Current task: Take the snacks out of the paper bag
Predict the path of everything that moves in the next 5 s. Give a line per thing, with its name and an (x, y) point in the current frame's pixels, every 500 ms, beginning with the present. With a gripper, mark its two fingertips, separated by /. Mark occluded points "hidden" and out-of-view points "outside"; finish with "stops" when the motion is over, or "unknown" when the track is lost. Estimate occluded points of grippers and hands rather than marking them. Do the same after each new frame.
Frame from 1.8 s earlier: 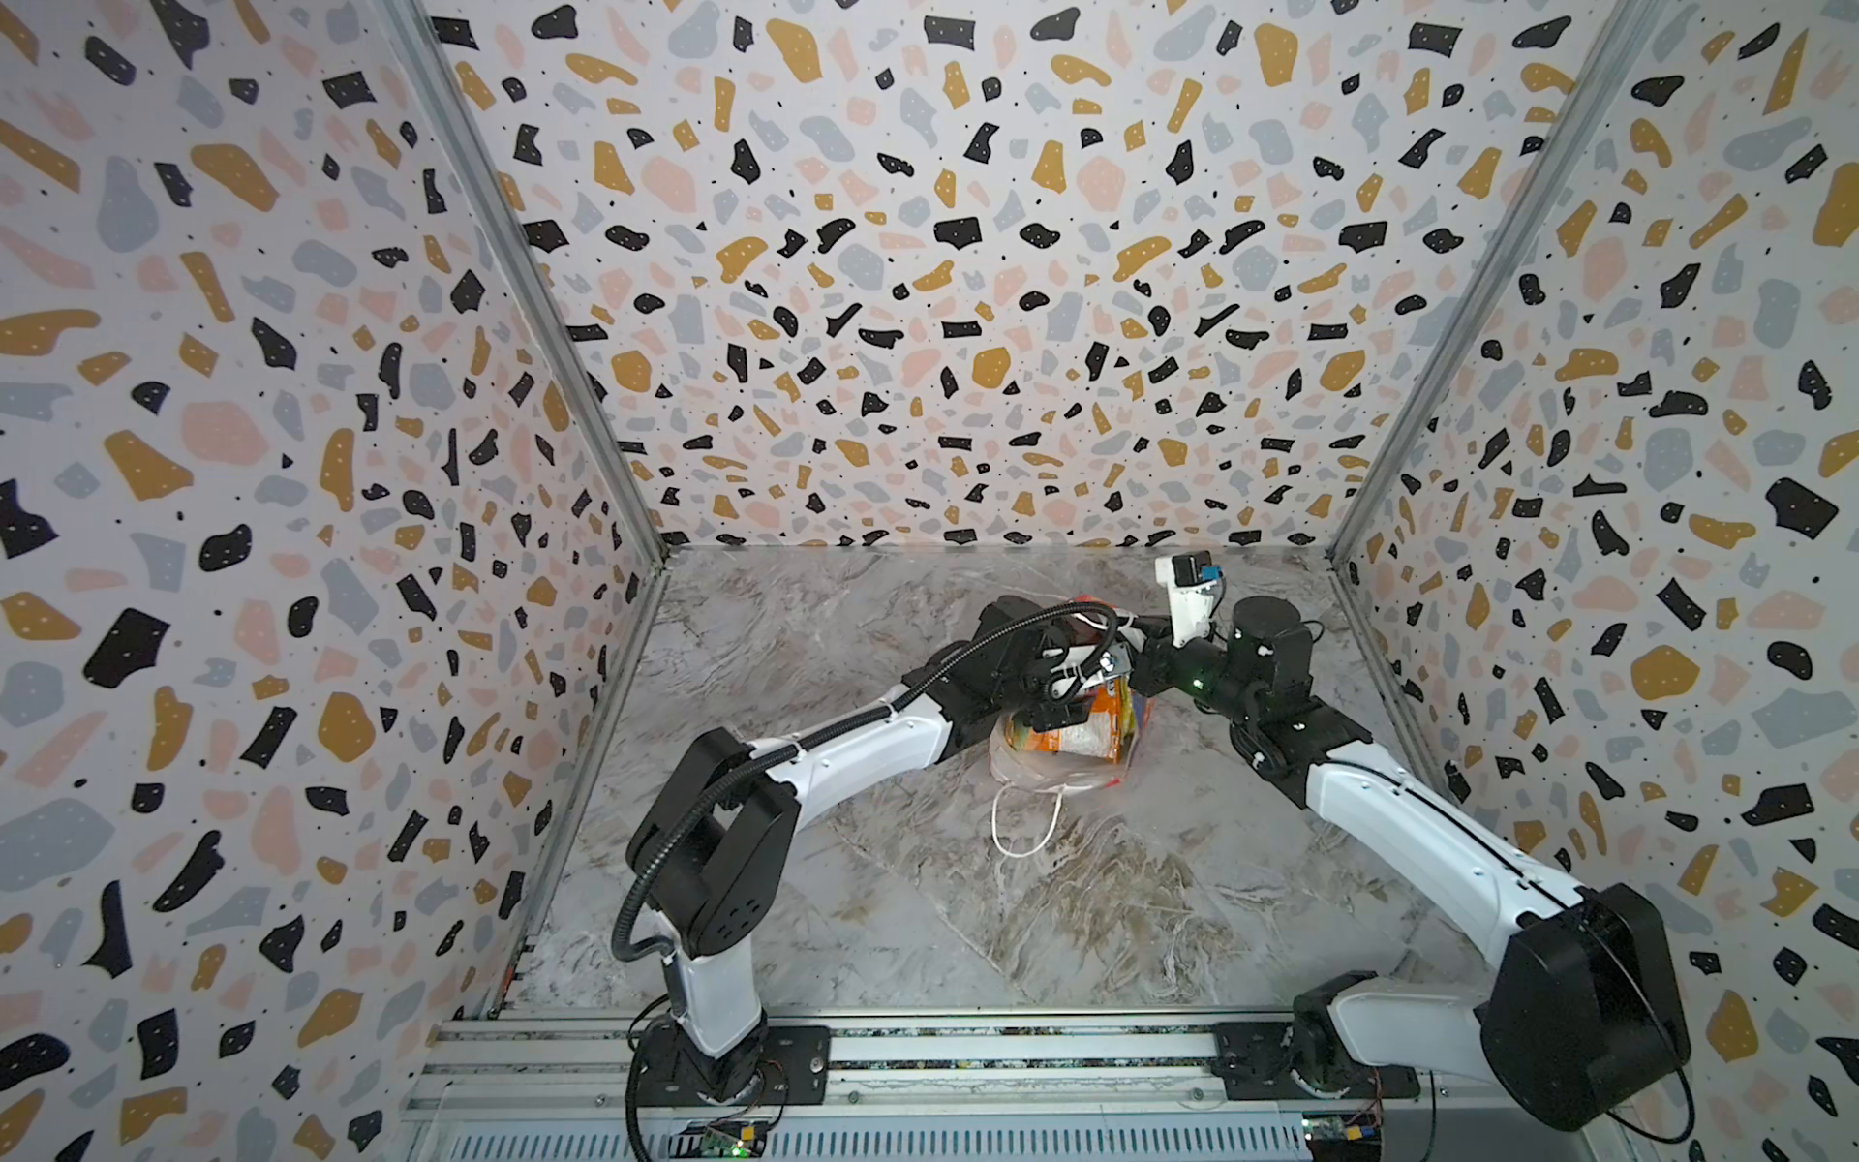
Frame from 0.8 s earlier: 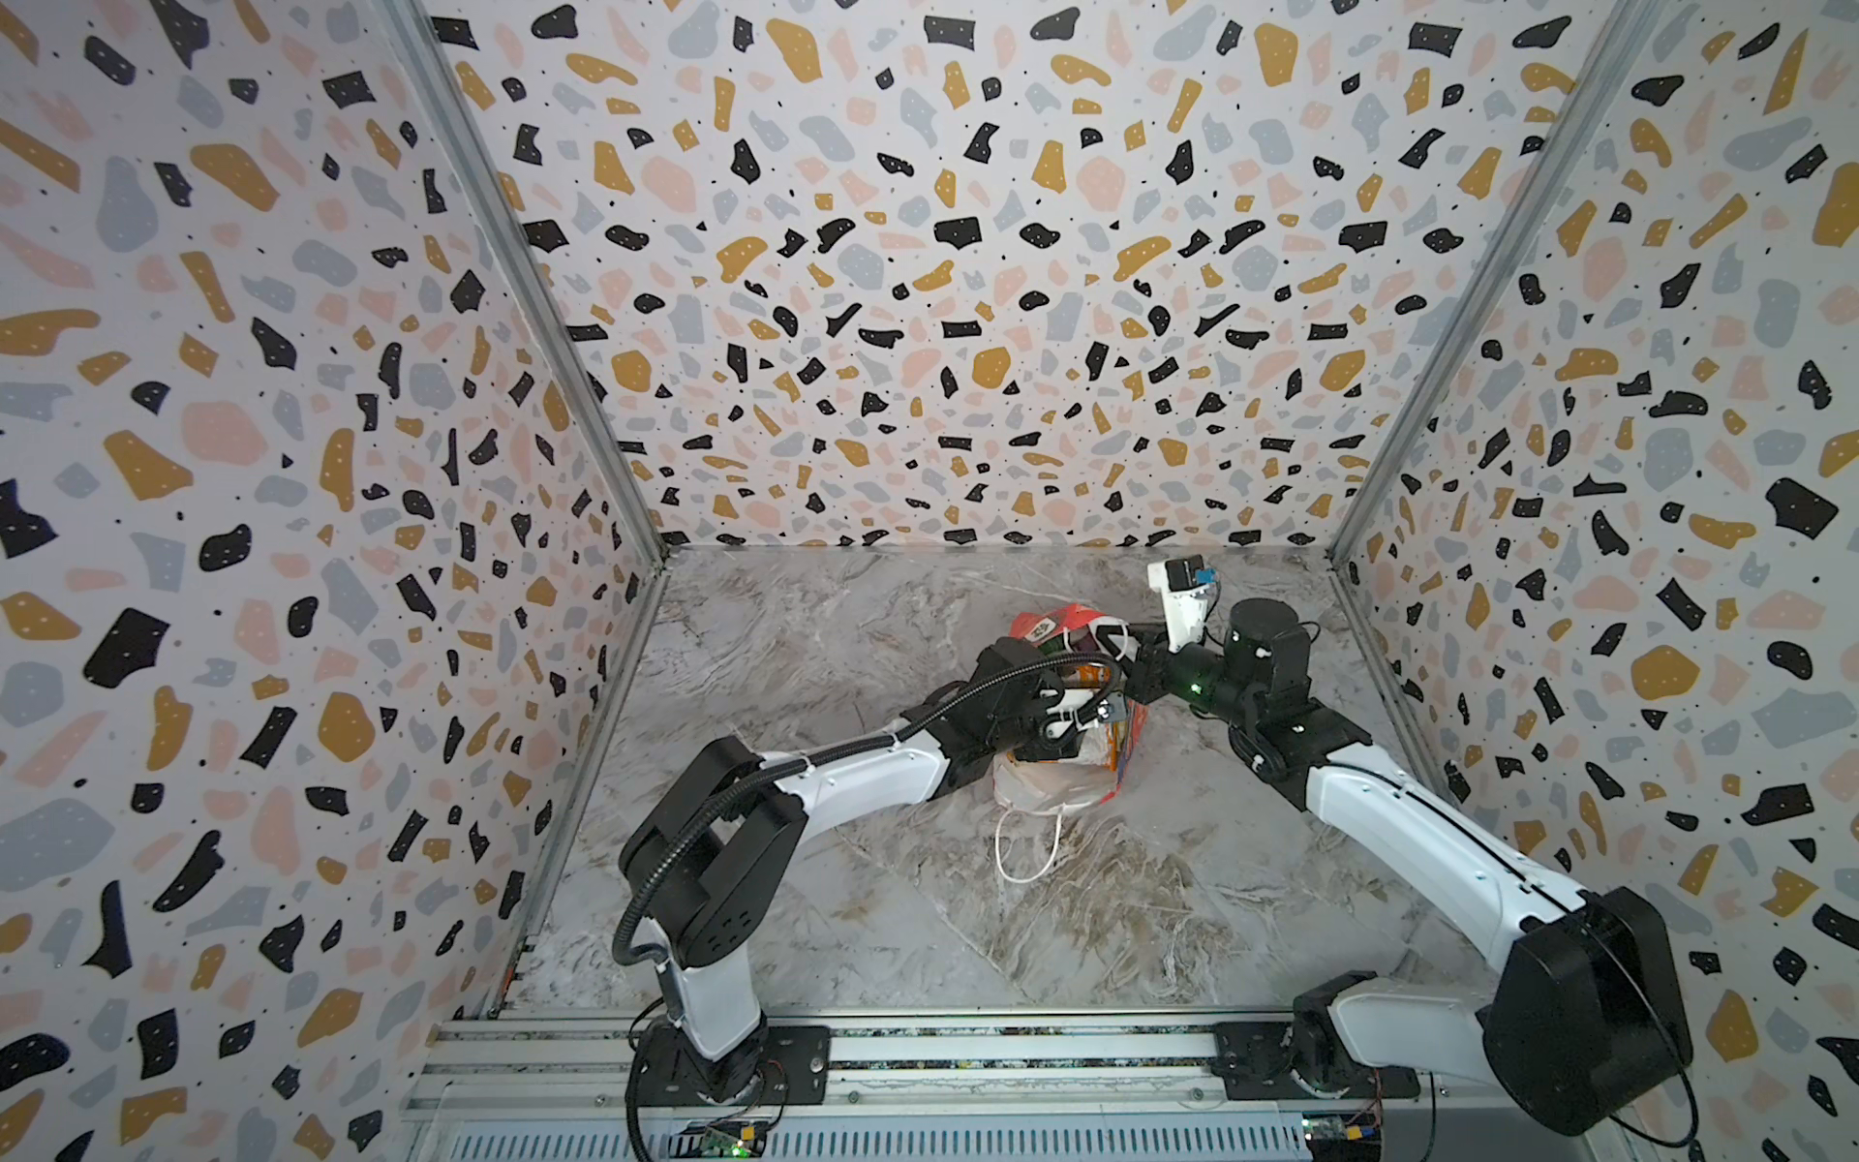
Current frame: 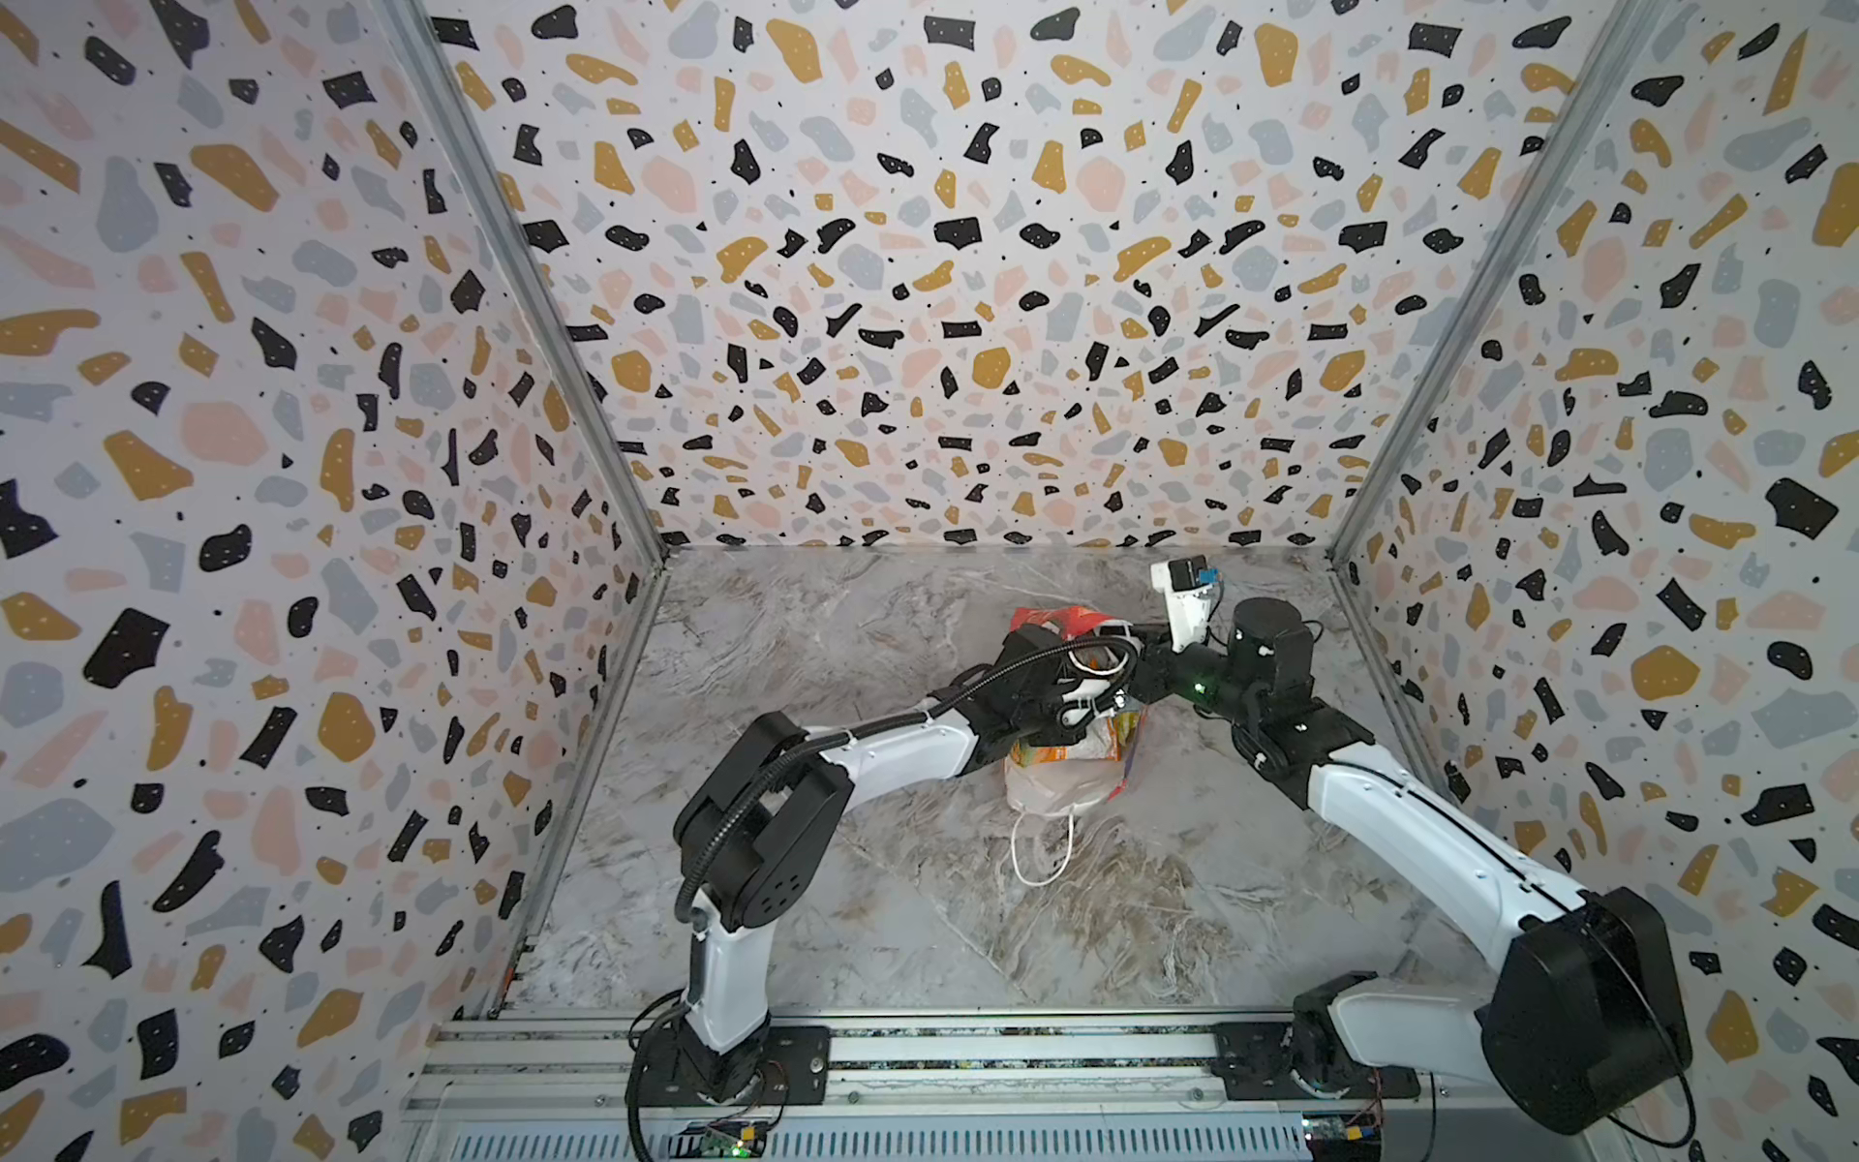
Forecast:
red paper bag: (1066, 715) (1058, 718) (1069, 698) (1084, 662) (1089, 647) (1093, 632) stops
orange snack packet: (1063, 732) (1059, 728) (1027, 690) (966, 628) (917, 633) (868, 637) (838, 652) (828, 673) (826, 681) (818, 688) (809, 694)
yellow snack packet: (1115, 723) (1107, 719) (1117, 699) (1131, 677) (1138, 650) (1144, 623) stops
robot's left gripper: (1092, 695)/(1092, 697) (1079, 690)/(1079, 692) (1051, 662)/(1052, 663) (921, 576)/(922, 577) (881, 604)/(882, 605) (830, 575)/(832, 575) (811, 624)/(812, 624) (797, 640)/(799, 639) stops
robot's right gripper: (1099, 632)/(1100, 631) (1095, 631)/(1097, 631) (1096, 627)/(1098, 627) (1120, 568)/(1124, 568) (1139, 507)/(1180, 507) (1146, 546)/(1187, 548) (1145, 547)/(1174, 549) (1130, 558)/(1163, 560) (1131, 551)/(1177, 555) (1137, 544)/(1176, 547) (1143, 556)/(1157, 557)

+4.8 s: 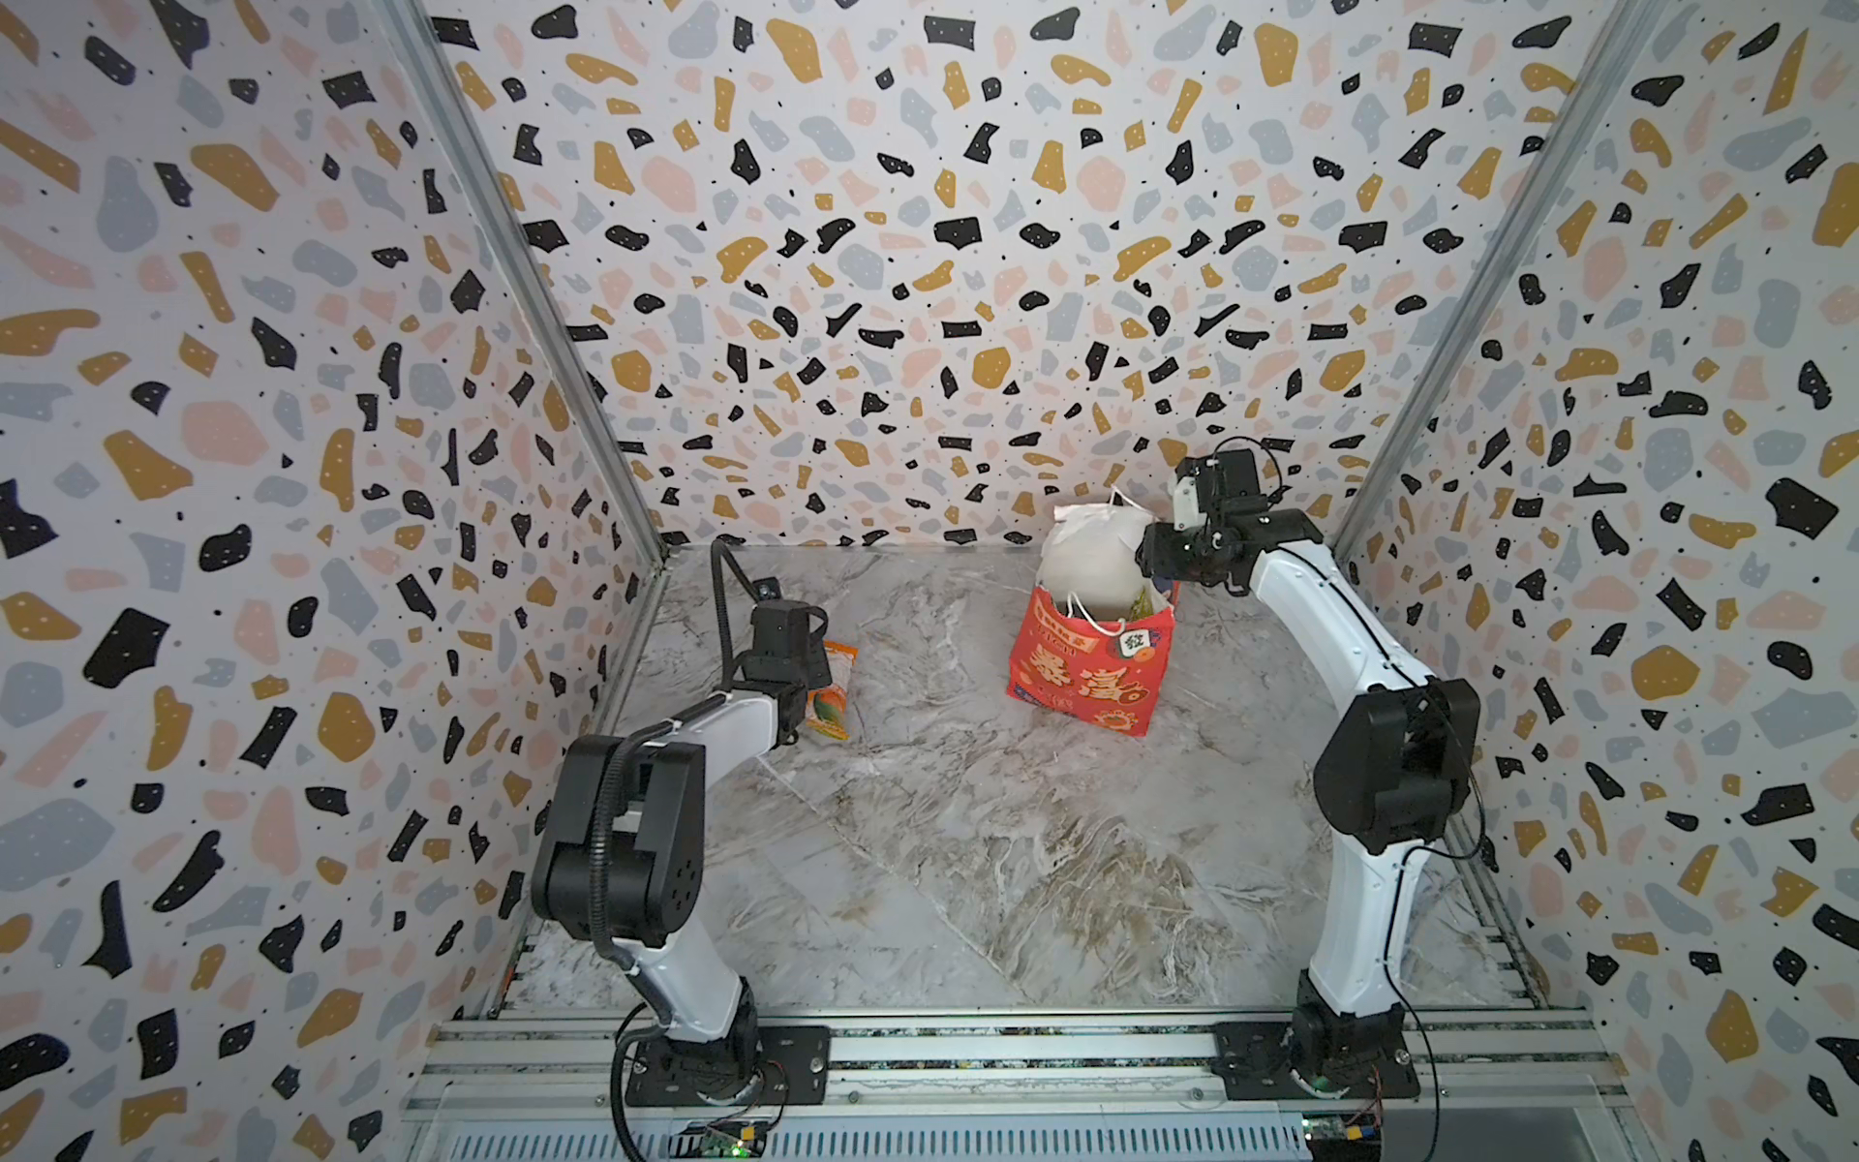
red paper bag: (1095, 625) (1092, 625) (1089, 634) (1083, 651) (1064, 696) (1048, 732) stops
yellow snack packet: (1147, 610) hidden hidden (1123, 664) (1106, 702) (1092, 730) (1091, 718) (1089, 706) stops
green snack packet: hidden hidden hidden (1095, 671) (1079, 716) (1066, 752) hidden hidden (1066, 761) stops
robot's left gripper: (790, 652)/(791, 652) (771, 642)/(795, 636) (759, 599)/(783, 592) (829, 611)/(854, 611) (979, 687)/(1001, 703) (1043, 705)/(1068, 726) (1040, 707)/(1068, 719) (1066, 706)/(1099, 716) (1076, 704)/(1111, 713) (1084, 713)/(1085, 714) (1075, 694)/(1078, 695)
robot's right gripper: (1135, 556)/(1169, 559) (1145, 558)/(1148, 559) (1142, 564)/(1143, 564) (1123, 595)/(1125, 595) (1092, 641)/(1094, 640) stops

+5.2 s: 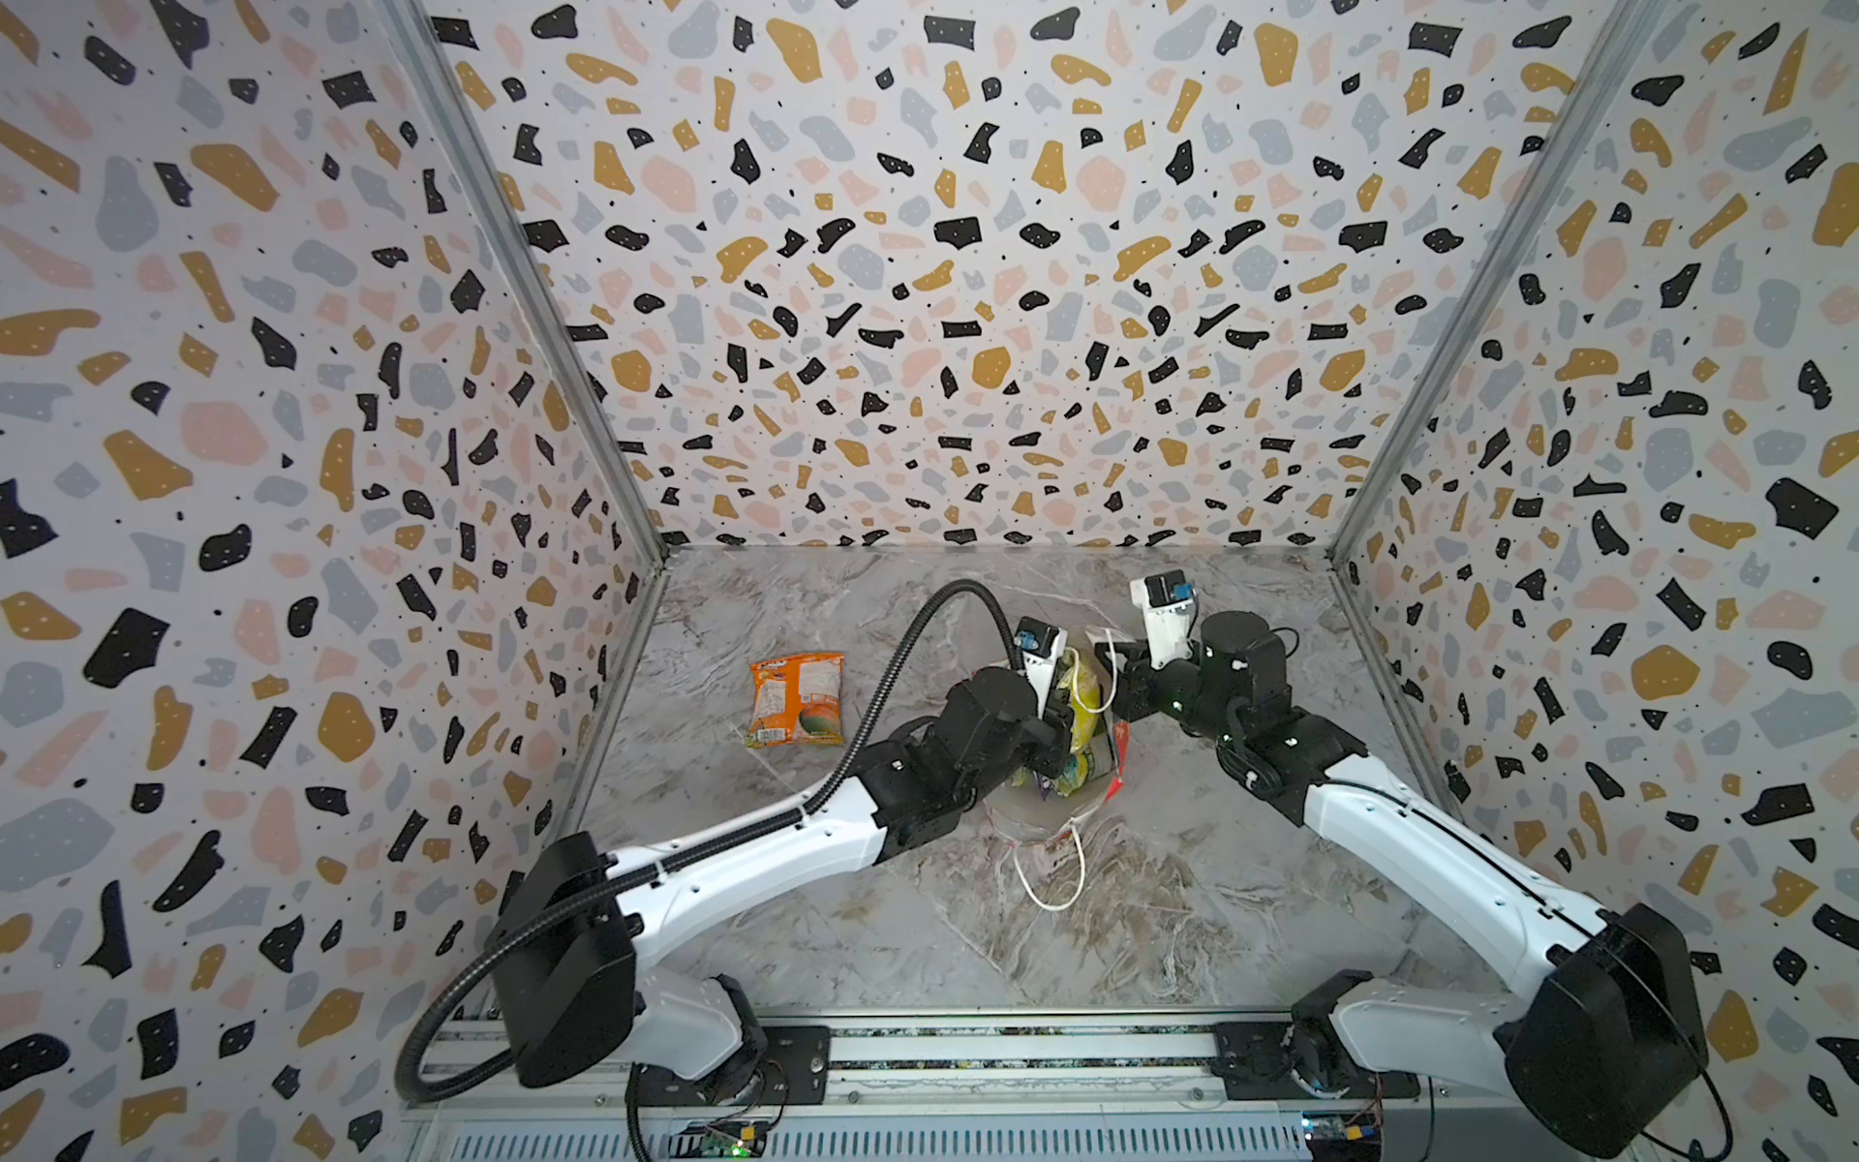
orange snack packet: (796, 697) (796, 697) hidden (796, 697) (785, 695) (771, 694) (760, 694) stops
yellow snack packet: (1081, 700) (1019, 668) (918, 590) hidden hidden hidden hidden (851, 686) (851, 686) hidden hidden
robot's left gripper: (1065, 694)/(1069, 696) (1013, 686)/(1015, 687) (889, 583)/(890, 584) (878, 634)/(880, 634) (885, 658)/(886, 658) (862, 669)/(863, 669) (852, 668)/(873, 674) (846, 649)/(883, 656) (857, 614)/(896, 615) (1029, 682)/(1053, 696) (1047, 735)/(1061, 741)

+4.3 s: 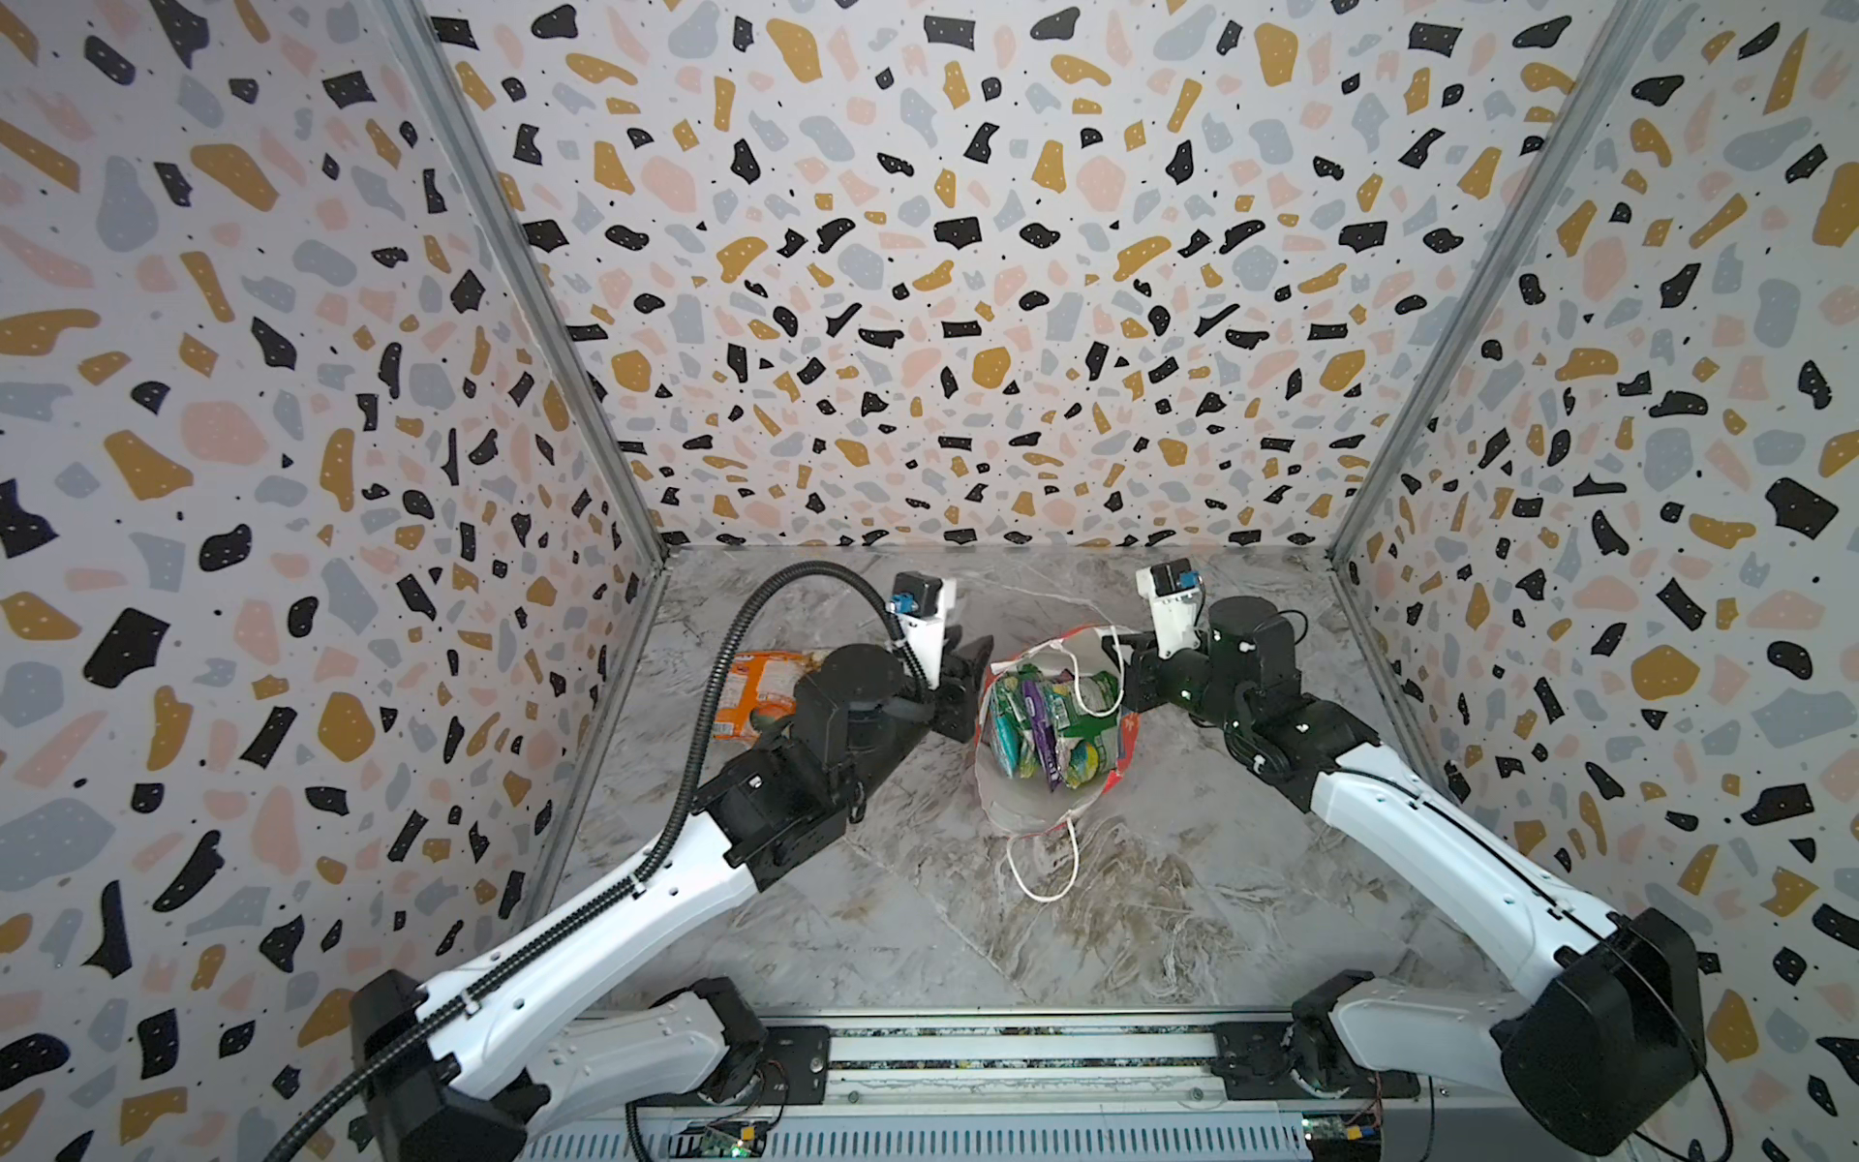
robot's left gripper: (962, 631)/(989, 640) (1060, 733)/(1076, 741) (1043, 733)/(1058, 738) (1059, 747)/(1074, 752) (1057, 744)/(1073, 748) (1083, 744)/(1098, 749) (1052, 726)/(1071, 731) (1041, 726)/(1067, 734) (1050, 730)/(1074, 737) (1061, 730)/(1063, 731) (1057, 712)/(1059, 712)

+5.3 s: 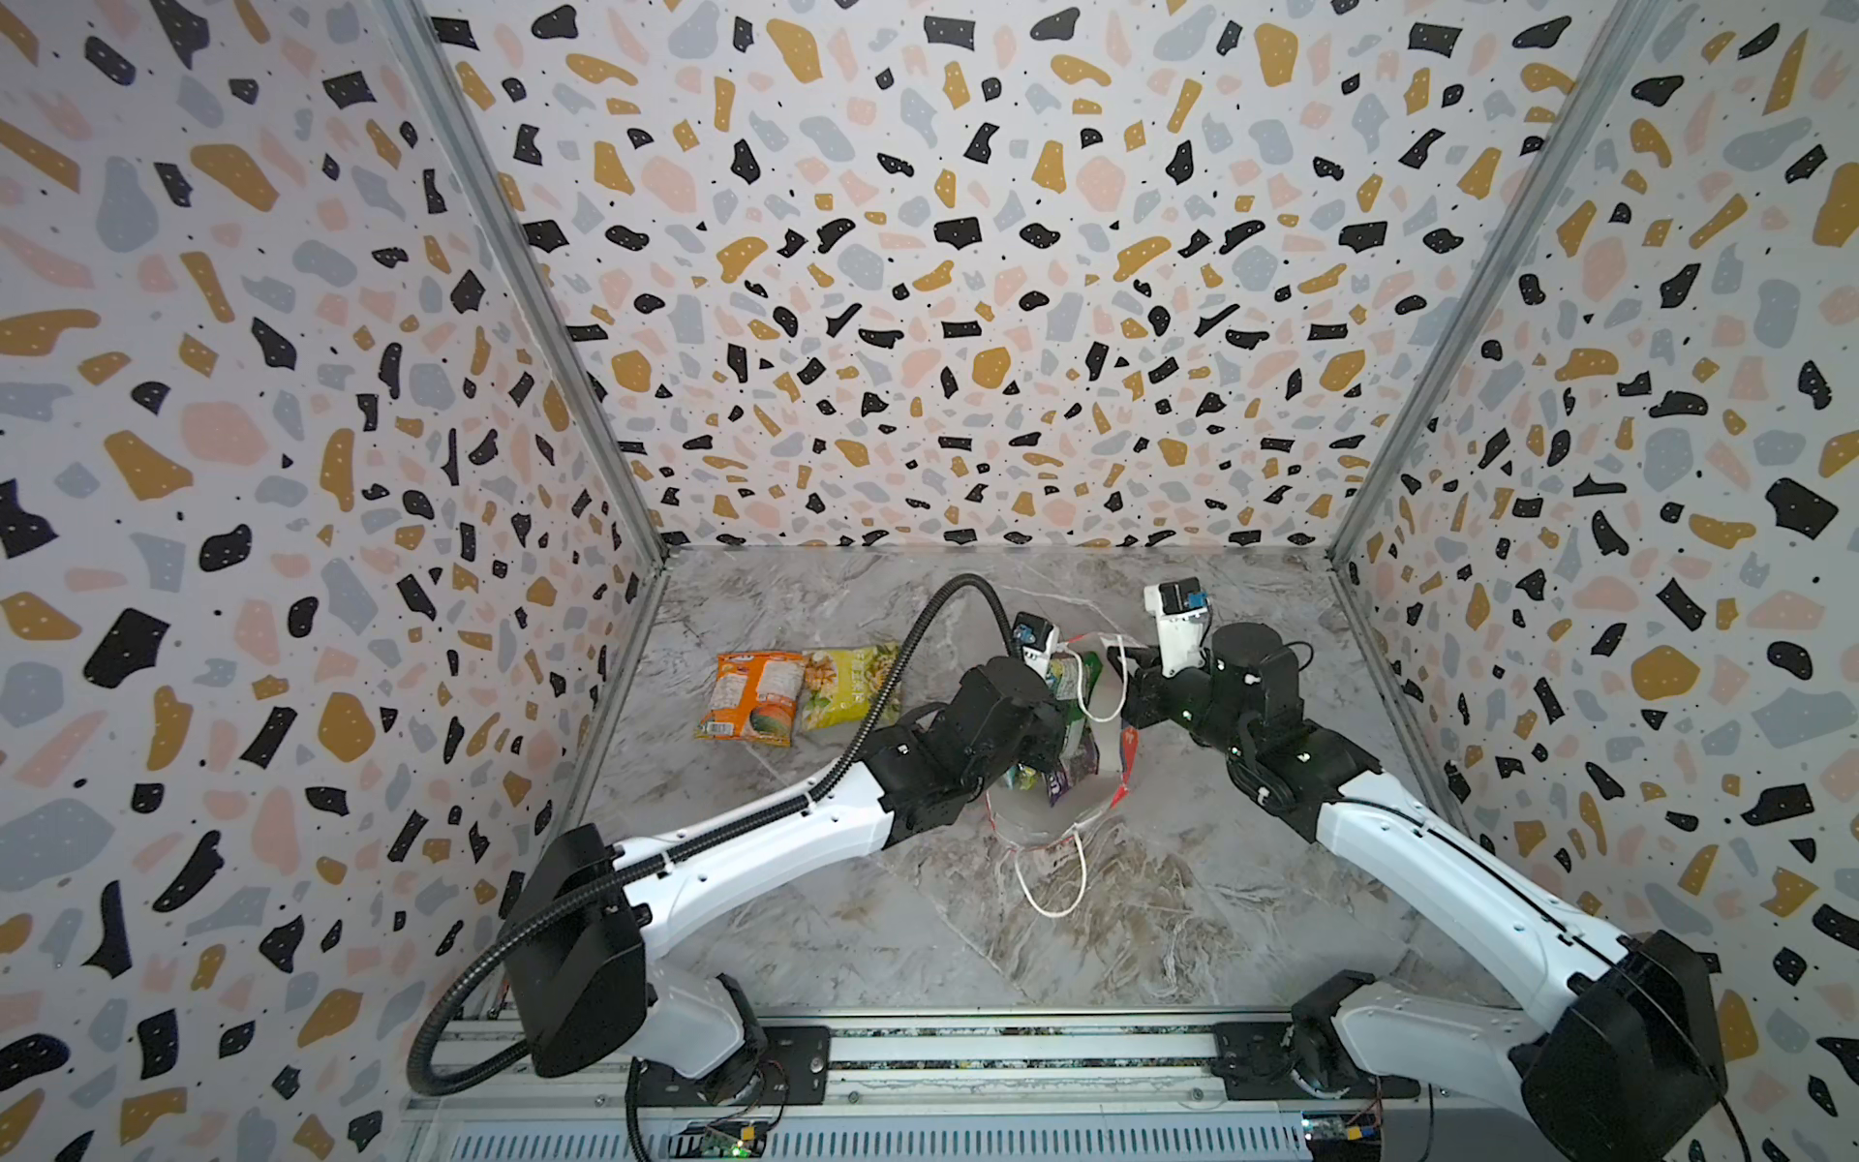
green snack packet: (1060, 715) (1049, 697) (961, 652) (881, 615) (895, 686) hidden (761, 772) (764, 796) stops
robot's left gripper: (1051, 696)/(1052, 696) (1041, 679)/(1042, 679) (948, 643)/(949, 643) (865, 590)/(867, 590) (899, 648)/(900, 648) (779, 684)/(780, 685) (732, 717)/(734, 718) (739, 739)/(740, 740) (782, 728)/(809, 747) (844, 735)/(858, 741) (850, 810)/(852, 810)

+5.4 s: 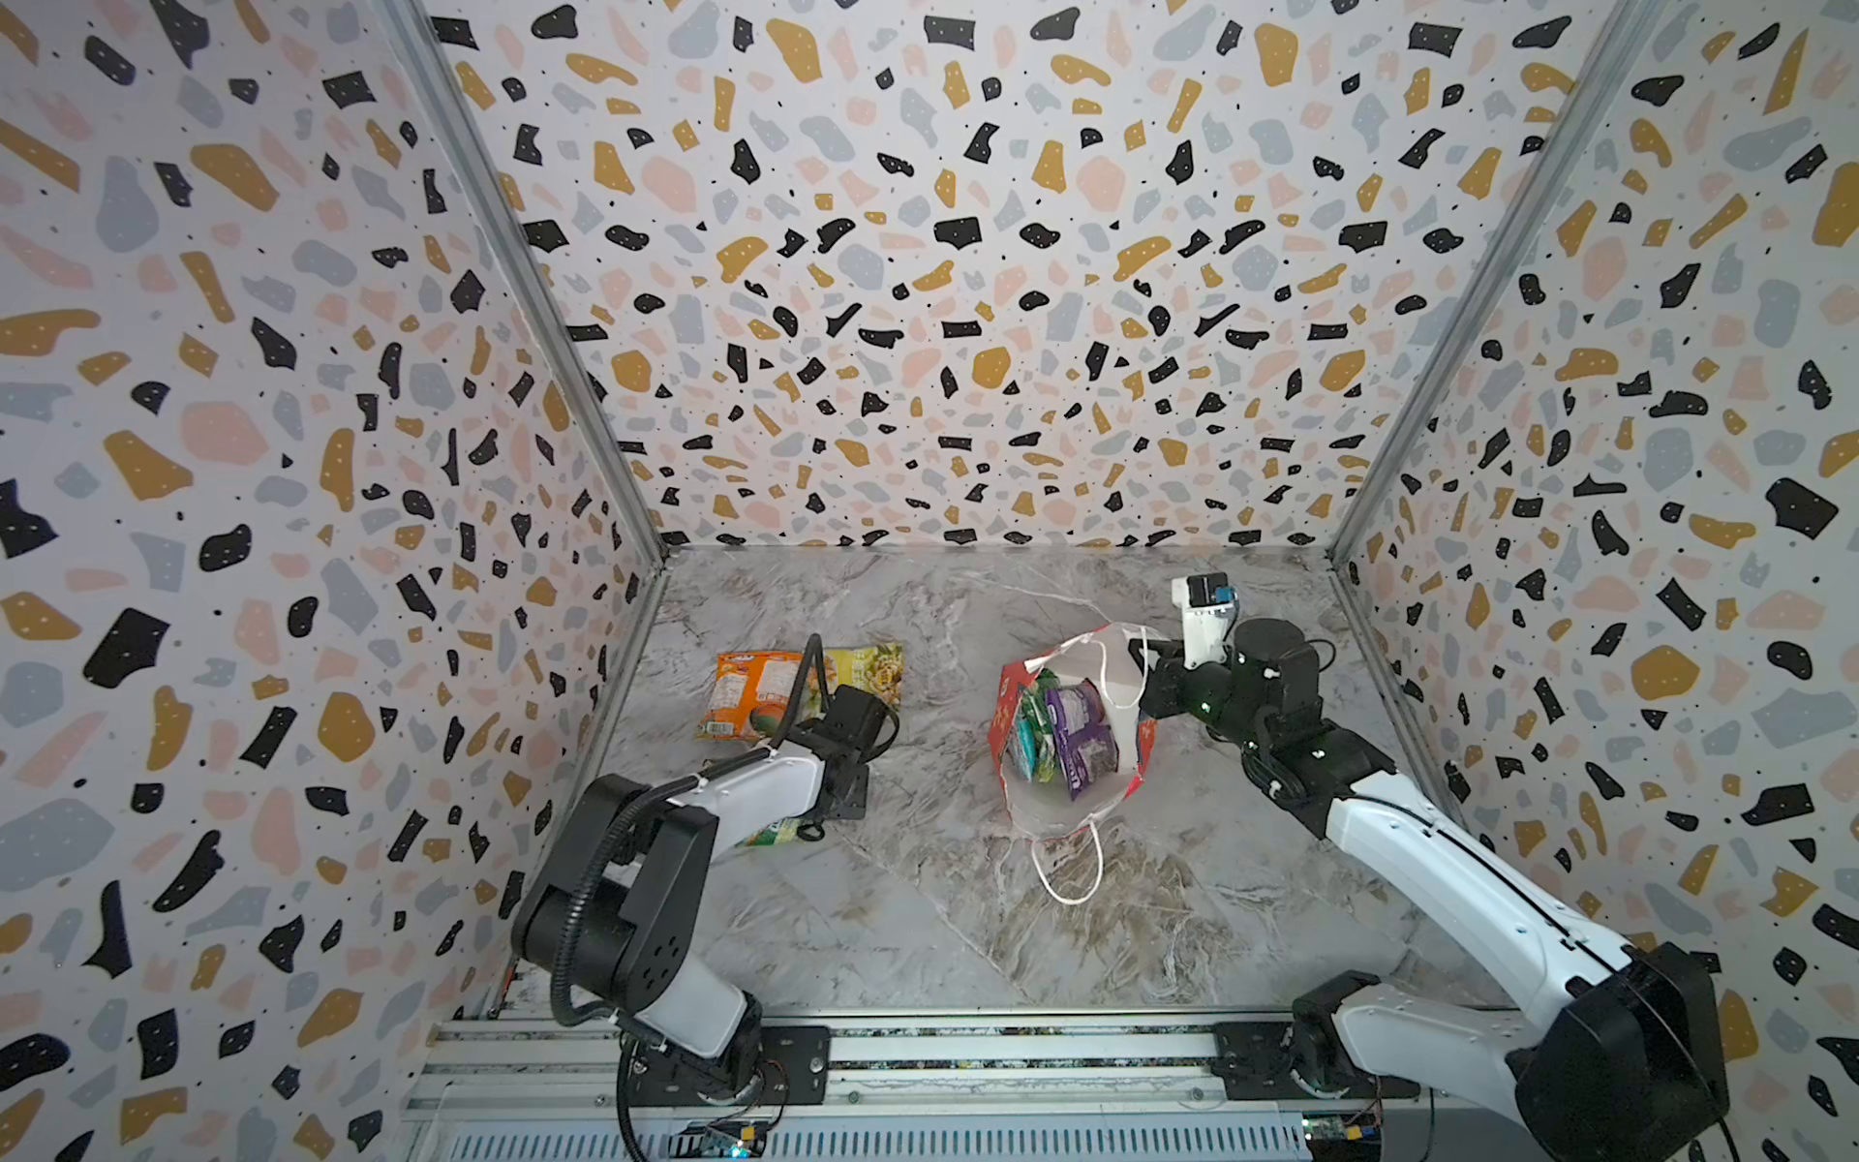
robot's left gripper: (819, 798)/(820, 798) (826, 703)/(831, 702) (1021, 693)/(1030, 696) (1051, 700)/(1058, 702) (1088, 753)/(1089, 754) (1058, 753)/(1065, 755) (1043, 725)/(1065, 731) (1041, 739)/(1064, 746) (1052, 737)/(1053, 737) (1052, 709)/(1053, 710) (1033, 687)/(1034, 688)

